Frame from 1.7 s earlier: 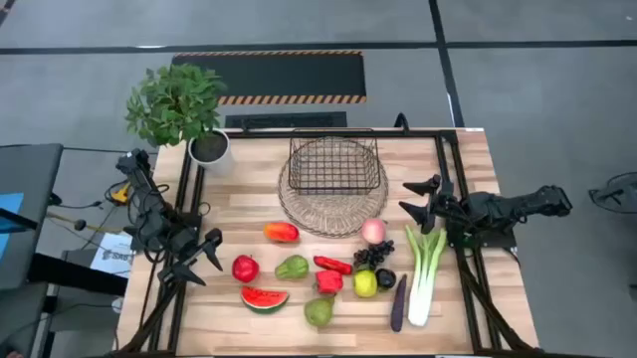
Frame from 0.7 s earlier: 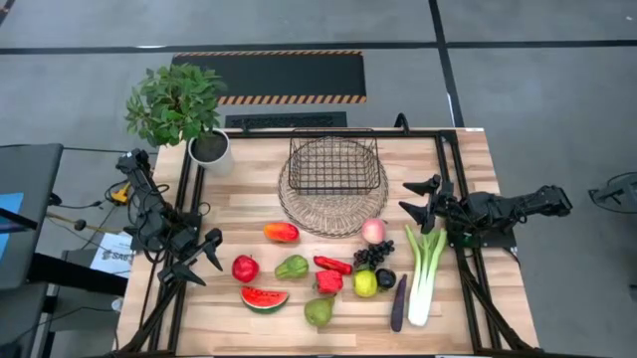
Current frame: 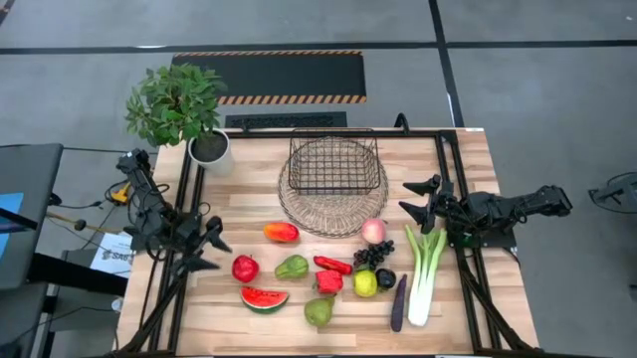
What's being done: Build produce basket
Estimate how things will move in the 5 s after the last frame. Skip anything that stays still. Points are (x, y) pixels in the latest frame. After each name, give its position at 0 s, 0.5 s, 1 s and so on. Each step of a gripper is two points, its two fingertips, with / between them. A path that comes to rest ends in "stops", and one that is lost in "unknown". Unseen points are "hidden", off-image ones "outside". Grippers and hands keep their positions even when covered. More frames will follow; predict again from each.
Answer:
robot's left gripper: (233, 251)/(223, 266) (238, 225)/(235, 235) (236, 211)/(236, 220) (235, 209)/(236, 218) (234, 208)/(232, 216) (224, 198)/(217, 213) (226, 197)/(223, 213) stops
robot's right gripper: (398, 203)/(403, 185) (399, 200)/(402, 188) (399, 200)/(401, 188) (400, 197)/(403, 186) (415, 195)/(409, 183) (406, 208)/(415, 193) (411, 246)/(430, 233) (375, 236)/(390, 222) (372, 232)/(388, 218) (366, 235)/(381, 222) (369, 234)/(382, 224)

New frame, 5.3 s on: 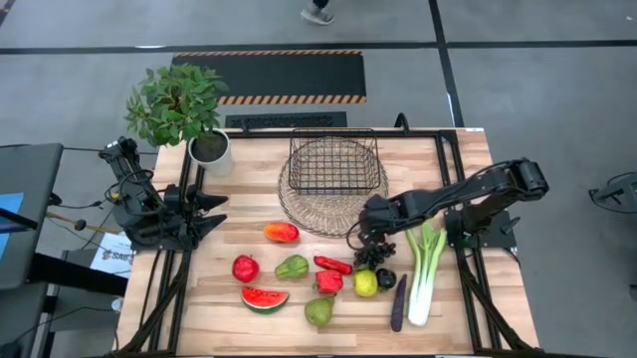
pink peach: hidden (371, 223) (356, 186) (353, 157) (358, 155) (357, 162) (357, 162) (357, 162) (356, 162) hidden (353, 160)
robot's right gripper: (370, 233)/(382, 223) (368, 223)/(379, 214) (357, 186)/(364, 177) (346, 152)/(356, 145) (345, 156)/(357, 147) (349, 162)/(361, 153) (348, 164)/(359, 153) (347, 165)/(360, 152) (349, 161)/(364, 144) (355, 213)/(365, 189) (373, 285)/(381, 256)

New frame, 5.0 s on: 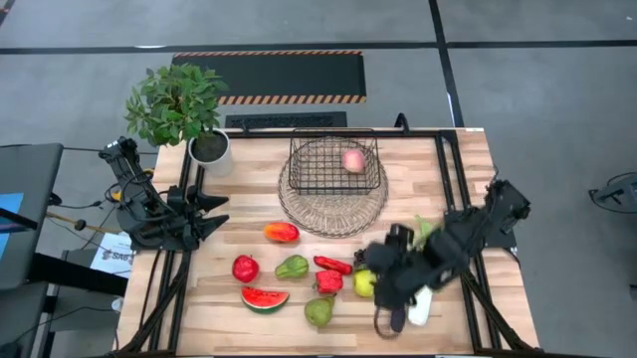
yellow pear: (365, 283) (365, 283) hidden hidden hidden hidden (355, 252) (362, 176) (333, 169) (362, 150) (376, 154)
robot's right gripper: (373, 282)/(380, 252) (367, 299)/(370, 271) (366, 292)/(367, 266) (362, 294)/(364, 269) (363, 292)/(366, 272) (361, 296)/(363, 275) (353, 266)/(355, 244) (356, 181)/(366, 162) (331, 174)/(336, 155) (383, 155)/(362, 129) (406, 177)/(379, 146)

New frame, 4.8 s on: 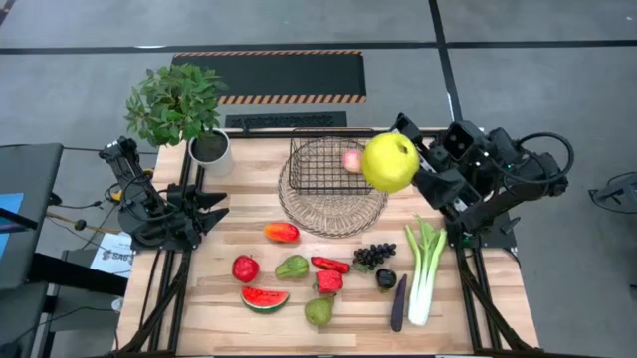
yellow pear: (389, 162) (349, 139) (352, 155) (355, 170) (356, 181) stops
robot's right gripper: (416, 172)/(387, 140) (350, 148)/(357, 126) (349, 160)/(365, 146) (348, 175)/(364, 165) (348, 183)/(363, 172) (348, 185)/(364, 172) (345, 187)/(361, 171) (343, 173)/(359, 155) (378, 194)/(398, 175) (387, 229)/(408, 215) (377, 225)/(397, 211)

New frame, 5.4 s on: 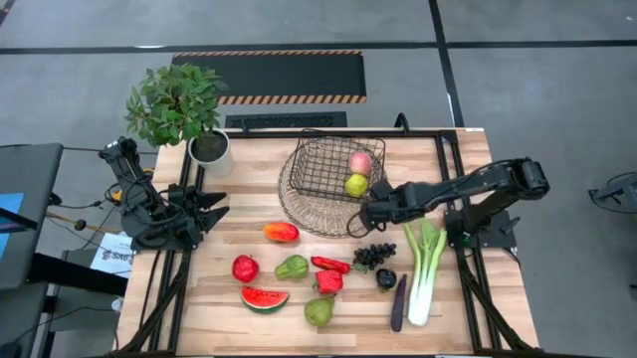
robot's right gripper: (371, 210)/(391, 196) (374, 197)/(394, 183) (376, 190)/(395, 175) (375, 197)/(393, 180) (369, 216)/(385, 197) (348, 271)/(355, 245) (323, 291)/(326, 264) stops

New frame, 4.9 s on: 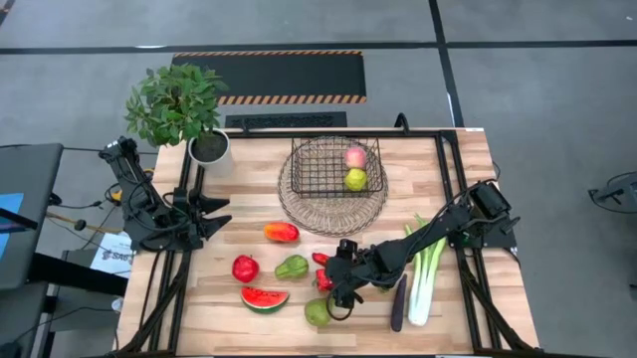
red bell pepper: (327, 279) (327, 278) (320, 276) (317, 275) (315, 274) (315, 274) (316, 274) (317, 274) (315, 274) (312, 272) (326, 242)
robot's right gripper: (326, 288)/(329, 262) (328, 290)/(331, 265) (326, 286)/(328, 265) (327, 279)/(328, 268) (330, 283)/(330, 262) (316, 280)/(311, 256) (313, 288)/(305, 264) (316, 287)/(308, 265) (318, 283)/(313, 266) (313, 283)/(310, 267) (312, 255)/(309, 234)

